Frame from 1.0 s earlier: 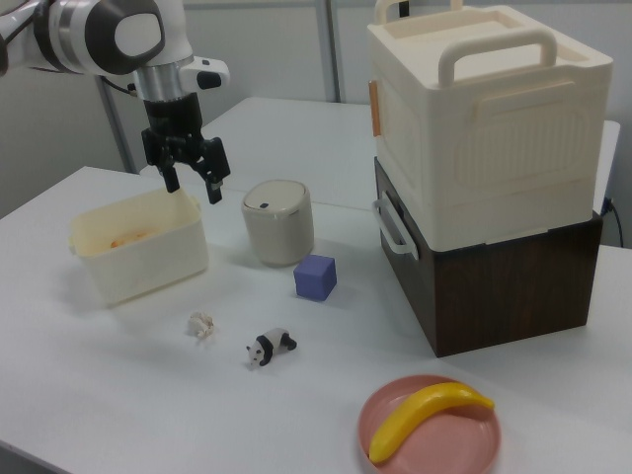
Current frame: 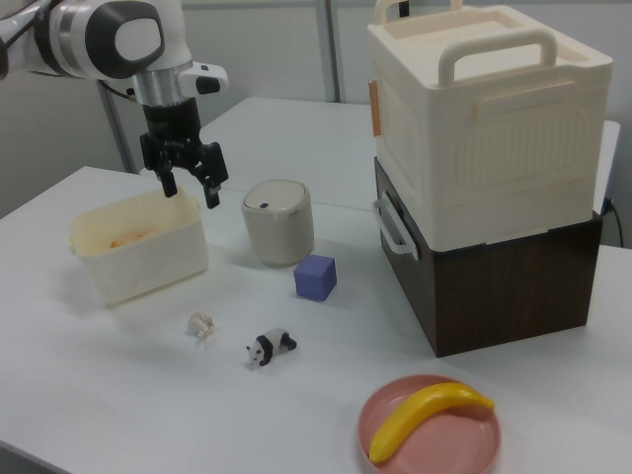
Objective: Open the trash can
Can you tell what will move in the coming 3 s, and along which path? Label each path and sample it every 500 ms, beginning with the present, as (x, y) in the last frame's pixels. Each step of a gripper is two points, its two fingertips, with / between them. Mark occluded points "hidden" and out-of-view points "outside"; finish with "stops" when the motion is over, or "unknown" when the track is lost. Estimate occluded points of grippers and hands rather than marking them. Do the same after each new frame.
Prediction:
small white trash can: (278, 222) (278, 222) (278, 222) (278, 222) (278, 219) (278, 213) (278, 208)
gripper: (214, 205)/(176, 196) (214, 213)/(191, 208) (248, 192)/(240, 190) (277, 198)/(269, 197) (279, 205)/(272, 203) (277, 194)/(269, 192) (254, 191)/(231, 186)

